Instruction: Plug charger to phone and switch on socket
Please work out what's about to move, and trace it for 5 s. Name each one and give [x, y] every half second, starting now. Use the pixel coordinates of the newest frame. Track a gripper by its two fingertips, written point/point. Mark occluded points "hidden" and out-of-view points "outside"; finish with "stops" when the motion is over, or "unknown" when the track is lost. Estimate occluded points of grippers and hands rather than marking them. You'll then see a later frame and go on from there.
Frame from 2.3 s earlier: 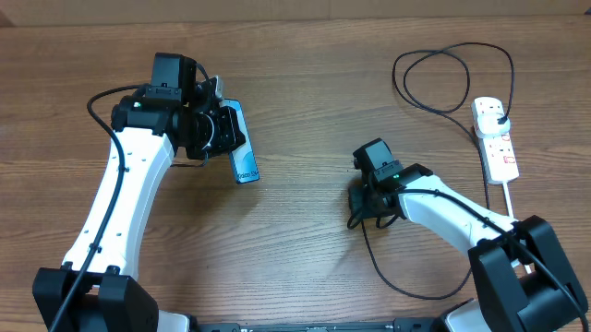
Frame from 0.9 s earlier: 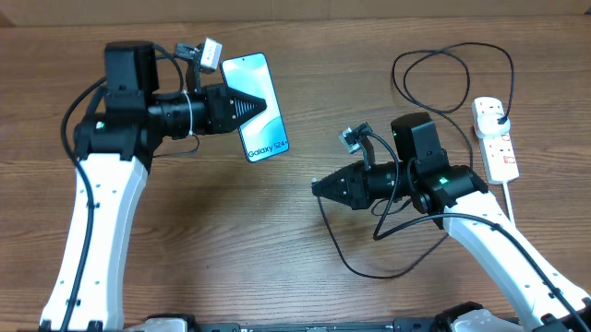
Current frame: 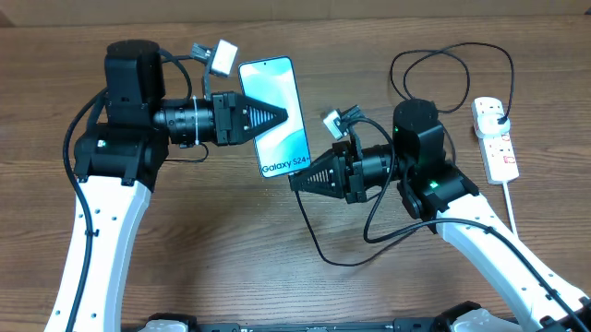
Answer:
Galaxy smartphone with blue screen: [274, 116] [273, 109] [273, 111] [273, 112] [272, 103] [254, 119] [231, 142] [246, 155] [252, 158] stops
black charger cable plug: [293, 181] [294, 183] [292, 178] [292, 176] [292, 175] [320, 182] [355, 191] [360, 194] hidden hidden hidden
robot's left gripper: [283, 113]/[283, 113] [282, 105]/[283, 105] [282, 108]/[282, 108] [282, 107]/[282, 107] [282, 100]/[282, 100] [248, 117]/[248, 117] [232, 139]/[232, 139] [249, 155]/[249, 155] [255, 159]/[256, 158] stops
robot's right gripper: [293, 182]/[293, 182] [294, 186]/[294, 186] [293, 181]/[293, 181] [292, 177]/[292, 177] [292, 177]/[292, 177] [299, 194]/[299, 194] [357, 195]/[357, 195] [363, 205]/[367, 205] [358, 211]/[376, 211] [364, 208]/[377, 208] [363, 207]/[378, 207]

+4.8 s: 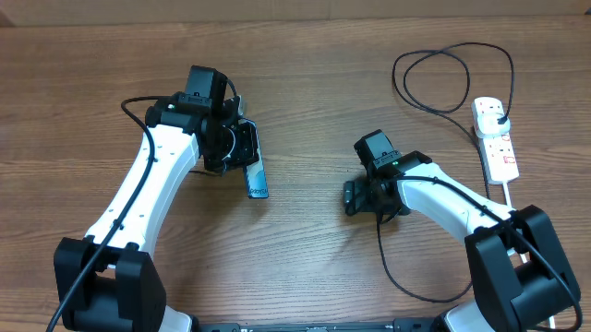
Galaxy smartphone with blue screen: [253, 159] [253, 159] [253, 158] [253, 158] [257, 145] [260, 131] [266, 120] [275, 113] [280, 108] stops
black charger cable plug: hidden hidden hidden hidden hidden hidden [313, 199] [302, 187] [295, 180] stops
robot's left gripper: [255, 158]/[256, 158] [255, 158]/[256, 158] [255, 157]/[256, 157] [256, 157]/[256, 157] [269, 145]/[269, 145] [265, 123]/[266, 123] [280, 116]/[280, 116] [285, 103]/[285, 103] [288, 107]/[288, 107] stops
robot's right gripper: [350, 207]/[386, 206] [356, 210]/[389, 208] [370, 216]/[373, 216] [369, 216]/[372, 216] [367, 213]/[367, 213] [338, 203]/[338, 203] [309, 214]/[309, 213] [298, 193]/[298, 193] [296, 187]/[296, 187] stops

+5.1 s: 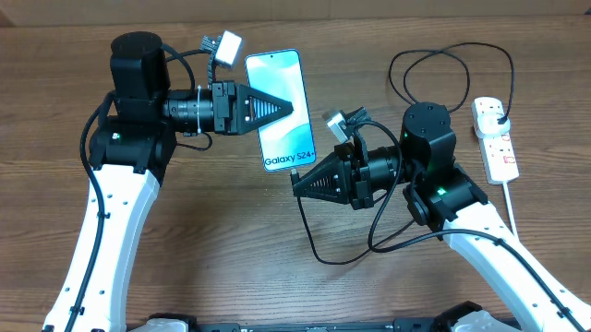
Galaxy smartphone with blue screen: [281, 111] [283, 111] [284, 112] [284, 113] [284, 114] [283, 119] [281, 121] [280, 120] [279, 119] [286, 129] [294, 141]
black charger cable plug: [295, 180] [295, 180] [295, 180] [295, 180] [295, 180] [294, 185] [292, 187] [291, 186] [290, 184] [294, 193] [299, 204]
robot's left gripper: [289, 107]/[289, 107] [293, 110]/[293, 110] [293, 109]/[293, 109] [293, 110]/[294, 110] [293, 111]/[293, 111] [293, 117]/[293, 117] [291, 122]/[291, 122] [290, 120]/[291, 121] [290, 120]/[290, 120] [305, 141]/[305, 141] [302, 137]/[303, 137]
robot's right gripper: [296, 188]/[296, 188] [296, 189]/[296, 189] [296, 189]/[296, 189] [296, 188]/[296, 188] [296, 188]/[296, 188] [295, 190]/[295, 190] [293, 192]/[293, 192] [292, 188]/[292, 188] [292, 186]/[292, 186] [291, 163]/[295, 148] [293, 169]/[294, 163]

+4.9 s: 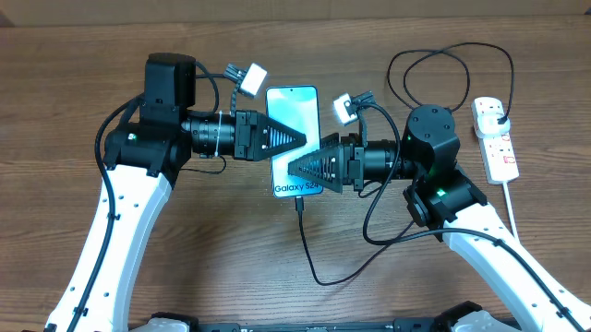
Galaxy smartphone with blue screen: [295, 141] [296, 142] [309, 151] [316, 156] [319, 159] [319, 162] [317, 163] [316, 165] stops
black charger cable plug: [299, 205] [300, 204] [308, 205] [311, 204] [311, 202] [311, 203] [309, 203] [308, 205] stops
robot's left gripper: [303, 138]/[303, 138] [301, 137]/[303, 137] [253, 143]/[289, 135] [209, 140]/[255, 131] stops
robot's right gripper: [292, 168]/[294, 158] [294, 169]/[294, 168] [308, 176]/[308, 176] [316, 179]/[316, 179] [316, 181]/[316, 181] [314, 179]/[316, 180] [312, 178]/[317, 180] [310, 177]/[320, 182] [313, 178]/[328, 187] [345, 168]/[372, 183] [459, 137]/[493, 164]

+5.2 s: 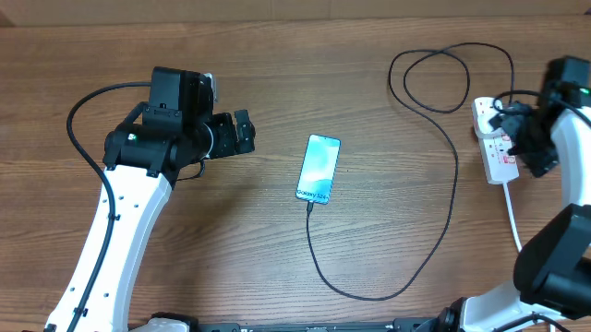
robot's right gripper: [499, 131]/[530, 164] [527, 130]/[556, 167] [518, 138]/[544, 174] [517, 137]/[542, 172] [511, 139]/[536, 173] [506, 141]/[531, 176] [506, 142]/[529, 177] [499, 143]/[523, 177] [507, 137]/[532, 172] stops

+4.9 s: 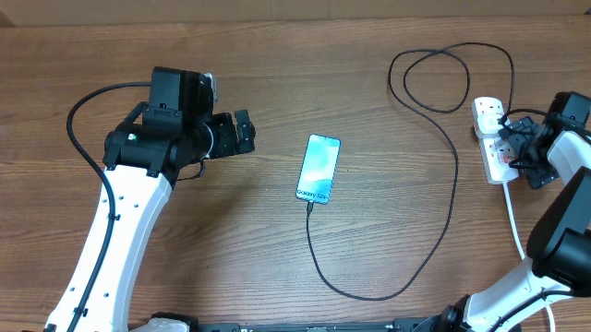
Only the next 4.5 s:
robot's left gripper: [207, 140]/[253, 131] [207, 140]/[252, 131] [207, 140]/[252, 131] [207, 140]/[252, 131] [207, 140]/[252, 131] [207, 140]/[252, 131] [207, 140]/[253, 131] [207, 140]/[252, 131] [207, 140]/[253, 131] [182, 142]/[231, 133]
robot's right gripper: [507, 139]/[531, 174] [506, 141]/[529, 175] [498, 144]/[522, 178] [506, 152]/[538, 185] [497, 132]/[531, 163] stops

